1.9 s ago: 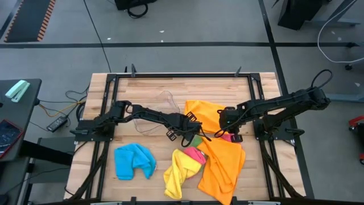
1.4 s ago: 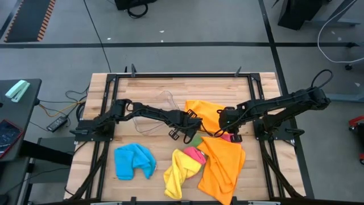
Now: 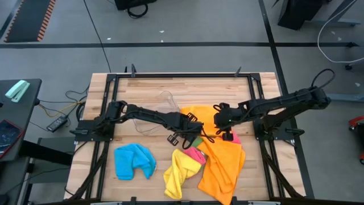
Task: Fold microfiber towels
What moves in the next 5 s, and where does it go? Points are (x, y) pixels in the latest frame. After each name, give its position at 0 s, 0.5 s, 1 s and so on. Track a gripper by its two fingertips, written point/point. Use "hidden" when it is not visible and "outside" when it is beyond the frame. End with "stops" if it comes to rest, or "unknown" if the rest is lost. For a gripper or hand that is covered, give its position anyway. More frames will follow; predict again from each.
orange microfiber towel: (204, 121) (205, 122) (205, 125) (207, 126) (208, 126) (208, 126) (208, 127) stops
robot's left gripper: (185, 130)/(185, 131) (188, 128)/(188, 129) (188, 135)/(188, 136) (190, 143)/(190, 143) (192, 147)/(192, 148) (190, 146)/(186, 151) (186, 147)/(184, 151) (180, 143)/(179, 145) (179, 136)/(177, 141) stops
robot's right gripper: (215, 128)/(215, 124) (213, 134)/(213, 130) (209, 140)/(209, 136) (207, 147)/(207, 141) (205, 148)/(204, 142) (205, 148)/(204, 142) (197, 151)/(196, 145) (202, 149)/(202, 143) (196, 150)/(195, 144) (194, 150)/(192, 144) (191, 150)/(190, 146)

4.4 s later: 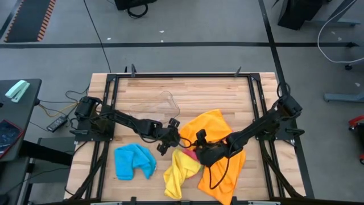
orange microfiber towel: (206, 128) (206, 128) (206, 128) (206, 129) (206, 129) (205, 129) (205, 130) (206, 127) (207, 112) (205, 96) (202, 95)
robot's left gripper: (179, 134)/(176, 140) (179, 134)/(176, 140) (179, 135)/(177, 140) (181, 135)/(177, 139) (181, 133)/(178, 135) (179, 132)/(178, 133) (175, 128)/(175, 128) (183, 127)/(183, 127) (192, 98)/(192, 98) (194, 68)/(194, 68) (190, 82)/(190, 82)
robot's right gripper: (193, 150)/(192, 145) (192, 150)/(190, 145) (191, 149)/(191, 149) (192, 151)/(192, 151) (193, 153)/(193, 153) (192, 152)/(192, 151) (193, 147)/(193, 147) (204, 139)/(204, 139) (215, 110)/(215, 110) (215, 74)/(215, 74) (212, 89)/(212, 89)

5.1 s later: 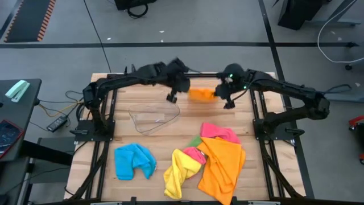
orange microfiber towel: (202, 95) (202, 111) (208, 113) (213, 116) (210, 95) (206, 75) (203, 78) (201, 95) (200, 101) stops
robot's left gripper: (188, 90)/(188, 90) (190, 116)/(190, 116) (197, 124)/(197, 124) (199, 112)/(199, 113) (197, 97)/(197, 97) (194, 63)/(194, 63) (192, 86)/(192, 87) (188, 114)/(187, 114) (187, 99)/(187, 99) (185, 96)/(185, 97) (184, 96)/(184, 98)
robot's right gripper: (212, 98)/(212, 97) (213, 123)/(213, 122) (221, 128)/(220, 127) (223, 119)/(223, 119) (222, 101)/(222, 100) (215, 68)/(215, 67) (210, 95)/(210, 95) (208, 109)/(208, 109) (207, 100)/(207, 100) (205, 95)/(205, 95) (205, 93)/(205, 93)

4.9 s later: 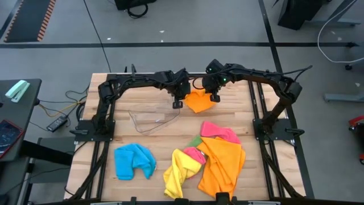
robot's left gripper: (185, 98)/(185, 99) (185, 93)/(185, 98) (189, 100)/(189, 105) (190, 104)/(189, 109) (185, 109)/(185, 112) (184, 107)/(184, 109) (184, 107)/(184, 110) (184, 109)/(184, 111) (180, 111)/(179, 113) (181, 111)/(181, 113) (188, 111)/(187, 113)
robot's right gripper: (205, 93)/(205, 93) (204, 93)/(204, 92) (204, 92)/(204, 89) (206, 92)/(206, 86) (198, 107)/(198, 102) (202, 101)/(205, 97) (206, 105)/(207, 100) (210, 100)/(209, 96) (207, 109)/(209, 105) (212, 108)/(210, 104) (210, 105)/(209, 101)

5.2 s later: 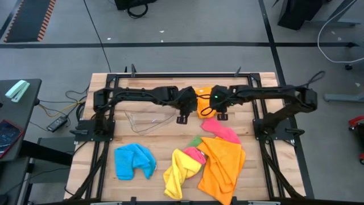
robot's left gripper: (193, 108)/(192, 112) (204, 111)/(202, 118) (207, 112)/(205, 118) (207, 114)/(205, 119) (207, 115)/(207, 116) (208, 102)/(208, 102) (207, 102)/(207, 102) (208, 101)/(208, 102) (205, 100)/(205, 101) (206, 97)/(205, 98) (204, 96)/(204, 97)
robot's right gripper: (215, 108)/(215, 104) (214, 111)/(215, 107) (215, 110)/(217, 106) (216, 111)/(218, 107) (215, 112)/(217, 108) (213, 113)/(214, 109) (209, 112)/(210, 108) (207, 108)/(208, 104) (214, 110)/(214, 106) (213, 110)/(215, 106) (214, 104)/(216, 100)

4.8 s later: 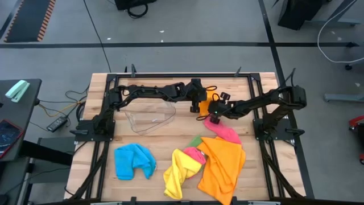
robot's left gripper: (205, 96)/(205, 96) (204, 96)/(204, 97) (205, 98)/(205, 98) (204, 98)/(204, 98) (203, 97)/(203, 97) (205, 107)/(204, 113) (210, 104)/(210, 112) (210, 105)/(210, 107) (209, 103)/(209, 103) (207, 95)/(207, 95) (205, 96)/(205, 96)
robot's right gripper: (213, 107)/(214, 103) (210, 102)/(212, 99) (210, 97)/(213, 95) (212, 96)/(212, 96) (220, 100)/(220, 100) (220, 102)/(220, 102) (219, 102)/(219, 101) (219, 102)/(219, 101) (218, 102)/(219, 102) (216, 108)/(218, 104) (215, 102)/(218, 98)

